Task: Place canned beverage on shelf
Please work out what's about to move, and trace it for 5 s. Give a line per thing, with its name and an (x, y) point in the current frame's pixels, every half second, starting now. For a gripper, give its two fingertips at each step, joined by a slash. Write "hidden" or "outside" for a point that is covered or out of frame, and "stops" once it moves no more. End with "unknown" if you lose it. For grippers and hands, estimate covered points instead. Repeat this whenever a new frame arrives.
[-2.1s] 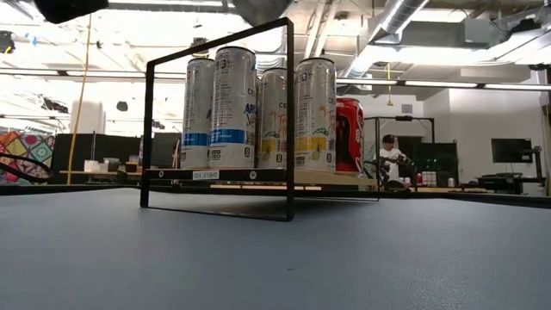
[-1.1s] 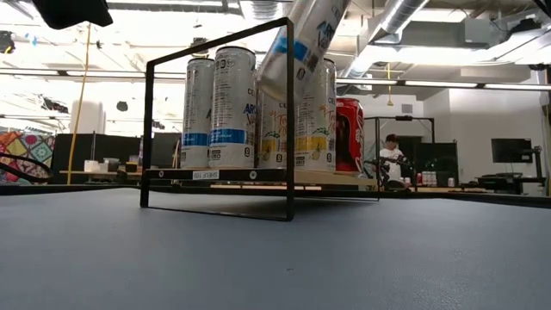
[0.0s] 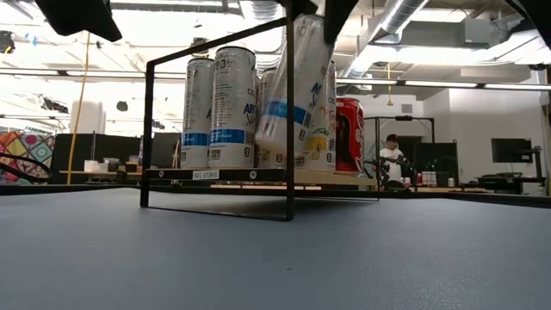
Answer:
white and blue Celsius can: (295, 83) (291, 100) (292, 99) (290, 100) (294, 95) (294, 92) (288, 94) (276, 95) (264, 96) (255, 97) (255, 97)
robot's left gripper: (119, 20)/outside (118, 24)/outside (124, 27)/outside (127, 25)/outside (133, 25)/outside stops
robot's right gripper: (326, 38)/(300, 44) (320, 62)/(294, 65) (324, 58)/(294, 62) (325, 55)/(295, 60) (320, 61)/(293, 62) (328, 47)/(297, 56) (332, 47)/(294, 60) (326, 53)/(292, 61) outside outside (253, 6)/(253, 6)

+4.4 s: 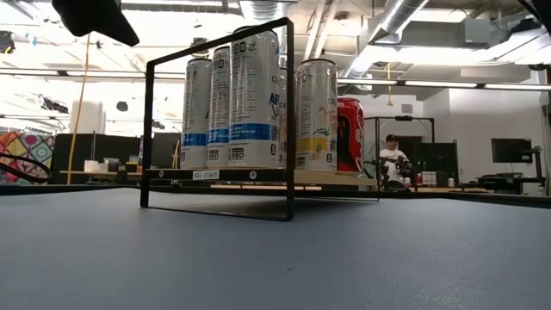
white and blue Celsius can: (255, 97) (255, 97) (258, 96) (265, 95) (264, 95) (263, 96) (268, 97) (272, 98) (276, 98) stops
robot's left gripper: (138, 27)/outside (137, 26)/outside (137, 28)/outside (143, 31)/outside (172, 58)/(173, 49) (215, 69)/(215, 69) (244, 106)/(244, 106) (250, 112)/(250, 112) (253, 117)/(253, 117) (253, 119)/(253, 119) (234, 104)/(234, 104)
robot's right gripper: outside outside (274, 34)/(274, 34) (287, 43)/(287, 43) (287, 43)/(287, 43) (277, 40)/(277, 40) (278, 38)/(278, 38) (285, 40)/(285, 40) (291, 32)/(291, 32) (319, 12)/(319, 12) (320, 31)/(320, 31)

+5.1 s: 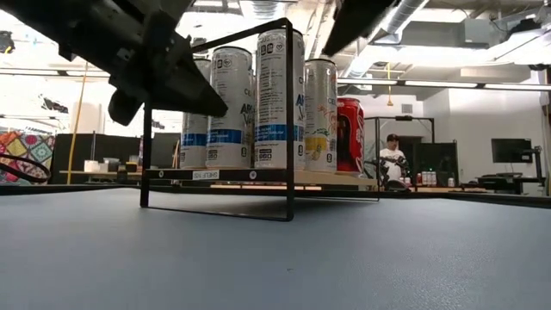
white and blue Celsius can: (280, 99) (274, 101) (268, 104) (263, 106) stops
robot's left gripper: (223, 109)/(223, 109) (221, 120)/(221, 120) (222, 92)/(222, 92) (214, 89)/(214, 89) (213, 90)/(213, 90) outside outside outside outside outside (100, 22)/(100, 22)
robot's right gripper: (325, 45)/(325, 45) (328, 90)/(328, 90) (283, 72)/(283, 72) (272, 72)/(272, 72) (275, 50)/(275, 50) outside outside outside outside outside (444, 33)/(444, 33)

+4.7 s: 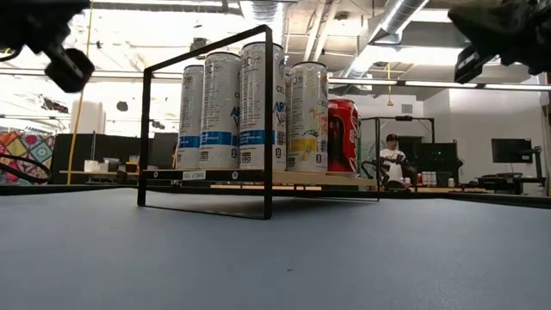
robot's left gripper: outside (100, 23)/(100, 23) outside outside stops
robot's right gripper: (454, 5)/(454, 5) (443, 51)/(443, 51) (445, 85)/(445, 85) (449, 100)/(449, 100) stops

